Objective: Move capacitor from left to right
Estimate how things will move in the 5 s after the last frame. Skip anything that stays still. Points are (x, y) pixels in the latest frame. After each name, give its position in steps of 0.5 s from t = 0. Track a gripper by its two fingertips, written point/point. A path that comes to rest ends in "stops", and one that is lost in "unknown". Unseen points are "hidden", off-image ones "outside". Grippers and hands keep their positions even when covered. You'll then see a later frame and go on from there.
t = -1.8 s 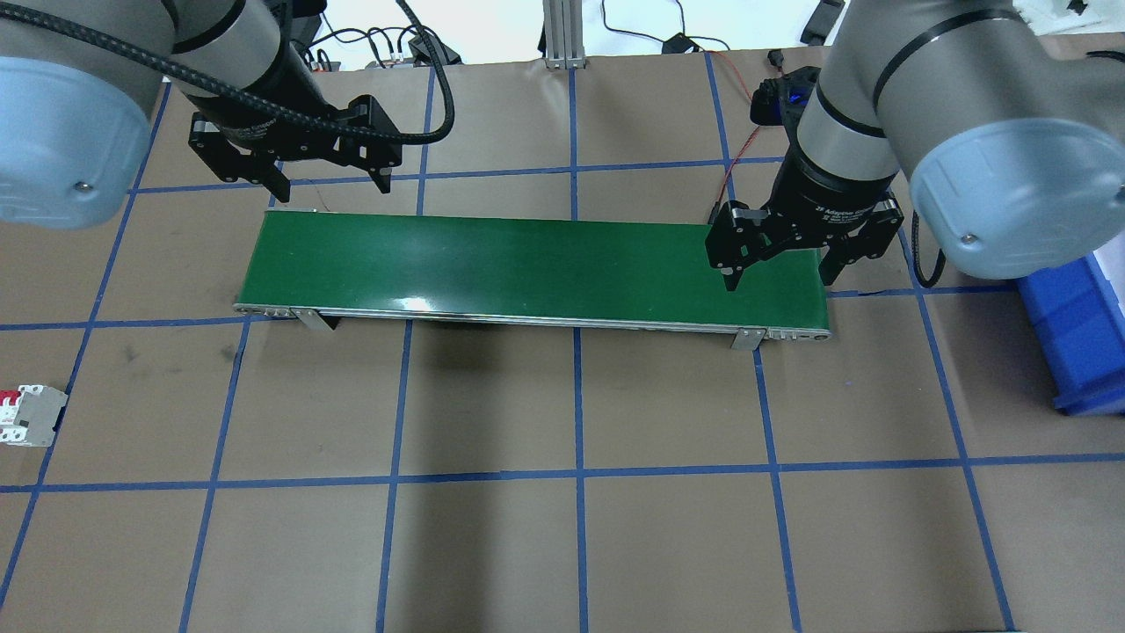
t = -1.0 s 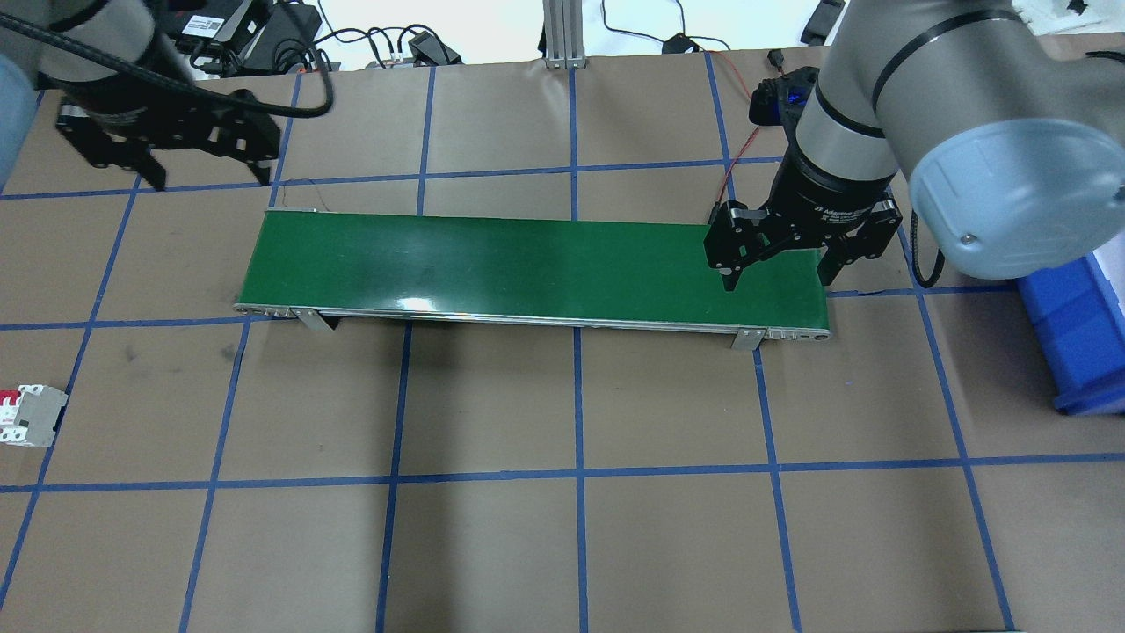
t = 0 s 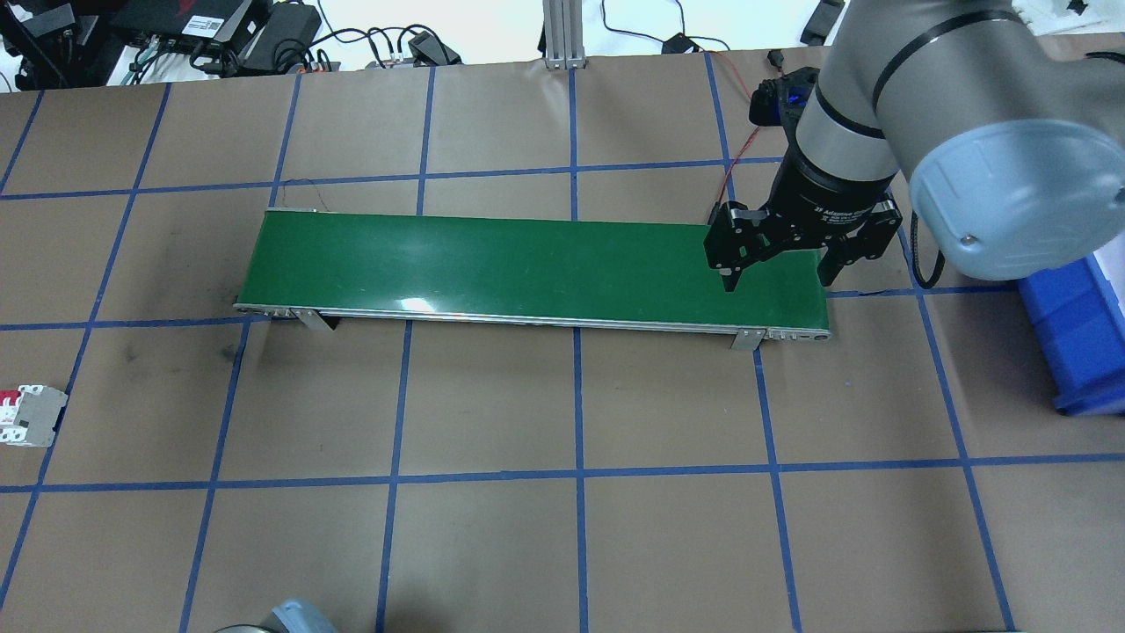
robot's left gripper: outside outside outside outside outside outside outside outside outside outside (3, 379)/(26, 360)

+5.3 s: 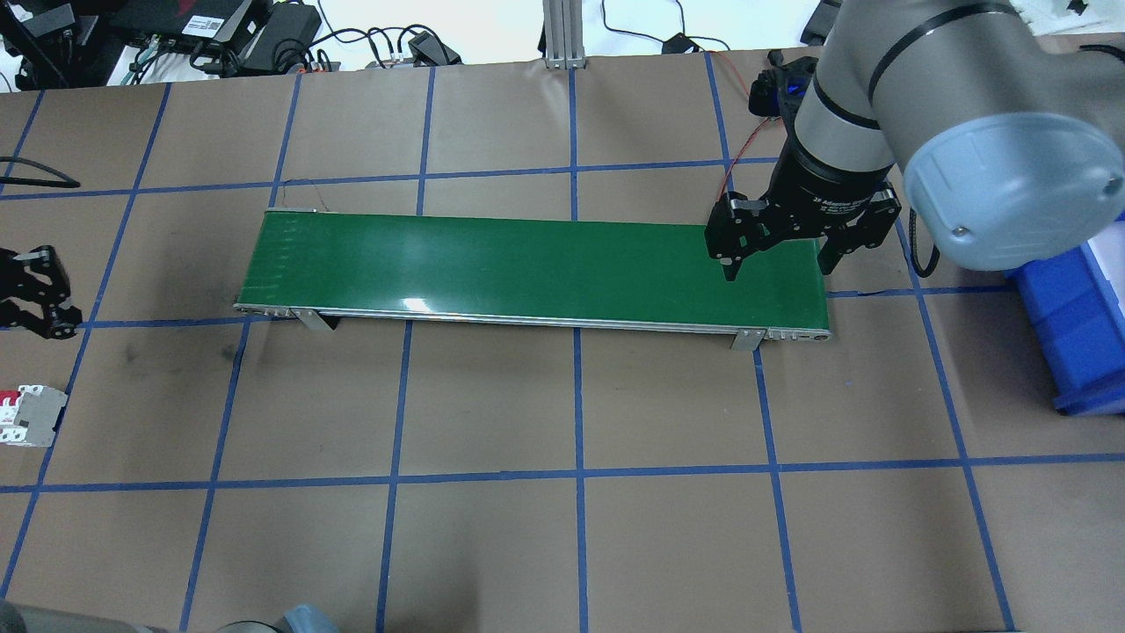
dark cylindrical capacitor: (65, 322) (169, 284) (227, 272) (264, 259) (283, 249) (298, 237) (308, 222) (336, 224) (358, 223) (380, 224) (399, 225)
robot's left gripper: (50, 341)/(75, 327) (165, 294)/(189, 291) (228, 284)/(250, 285) (252, 261)/(273, 261) (275, 253)/(296, 252) (291, 253)/(311, 252) (297, 226)/(318, 226) (293, 218)/(339, 221) (282, 225)/(338, 227) (264, 226)/(331, 225) (268, 214)/(341, 214)
robot's right gripper: (737, 273)/(827, 267) (733, 265)/(820, 260) (733, 241)/(814, 235) (753, 245)/(829, 240) (755, 249)/(829, 242) (744, 253)/(814, 248) (736, 260)/(799, 265) (734, 269)/(796, 275) (734, 267)/(796, 274) (733, 258)/(795, 264) (732, 259)/(793, 265)

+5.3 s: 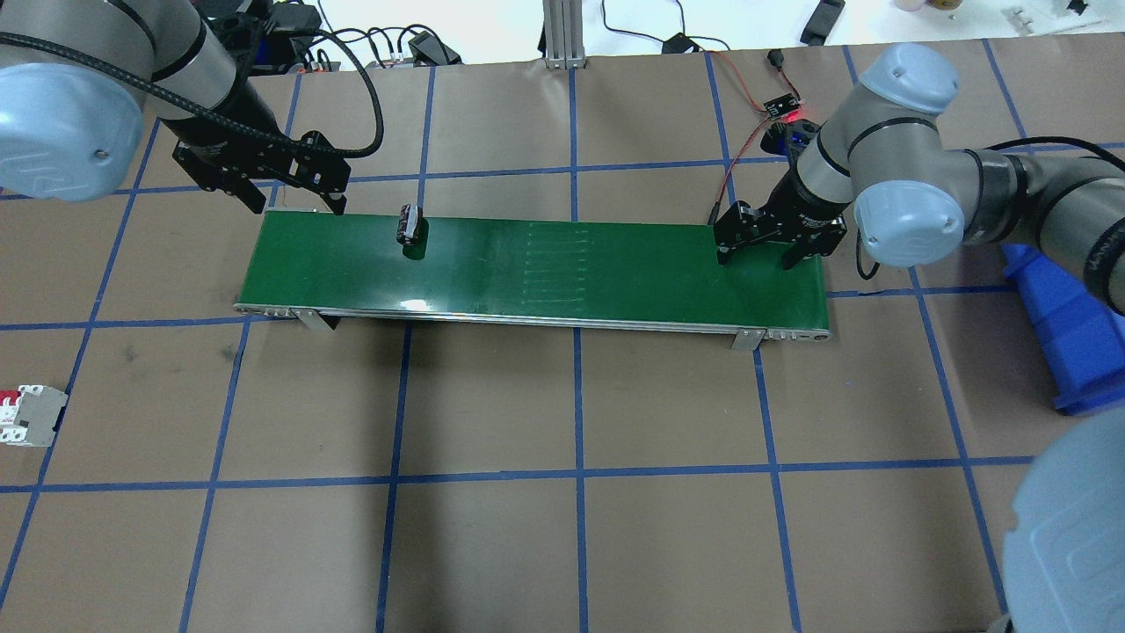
dark cylindrical capacitor: (410, 225) (440, 225) (463, 227) (492, 228) (521, 229) (551, 230) (579, 231) (607, 232) (638, 233) (672, 235) (707, 231)
robot's left gripper: (263, 206)/(339, 205) (230, 216)/(315, 210) (235, 218)/(322, 210) stops
robot's right gripper: (732, 259)/(793, 265) (732, 259)/(793, 265) (732, 256)/(793, 263) (732, 247)/(794, 257) (731, 245)/(793, 254) (730, 246)/(791, 255) (729, 245)/(789, 255) (708, 240)/(767, 253) (691, 235)/(752, 248) (676, 232)/(735, 246) (686, 240)/(740, 249)

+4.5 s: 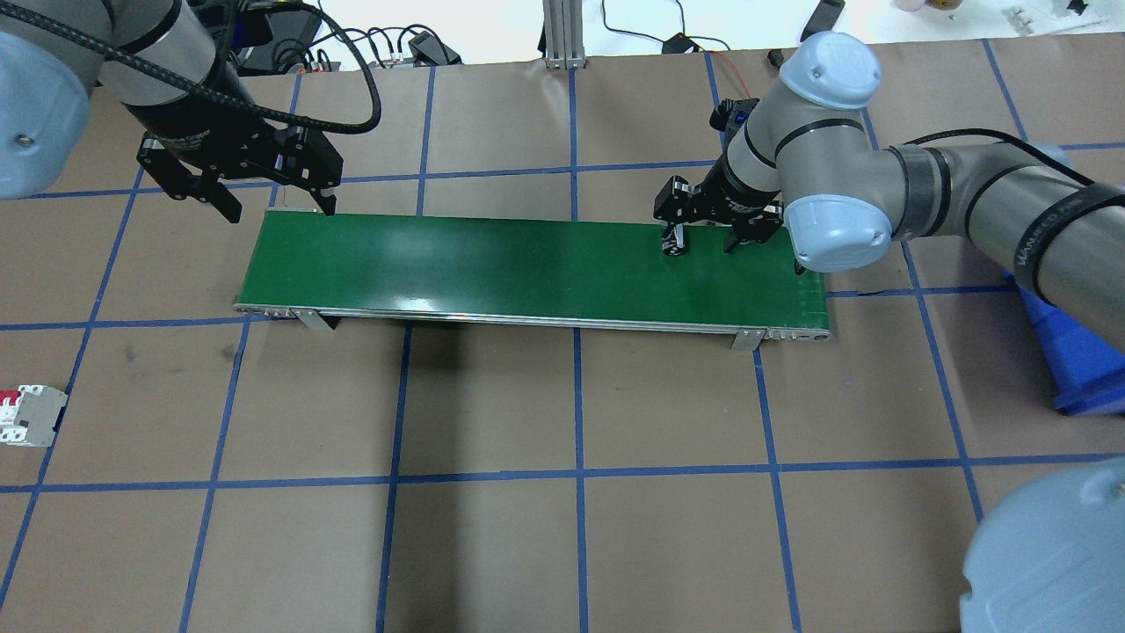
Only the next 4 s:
dark cylindrical capacitor: (675, 236) (710, 230) (745, 224) (840, 195) (1050, 204) hidden hidden hidden hidden
robot's right gripper: (675, 232)/(734, 246) (688, 241)/(741, 250) (730, 243)/(754, 243) (816, 200)/(844, 197) (1049, 204)/(1079, 196) outside outside (1121, 253)/outside (978, 200)/(1064, 186)

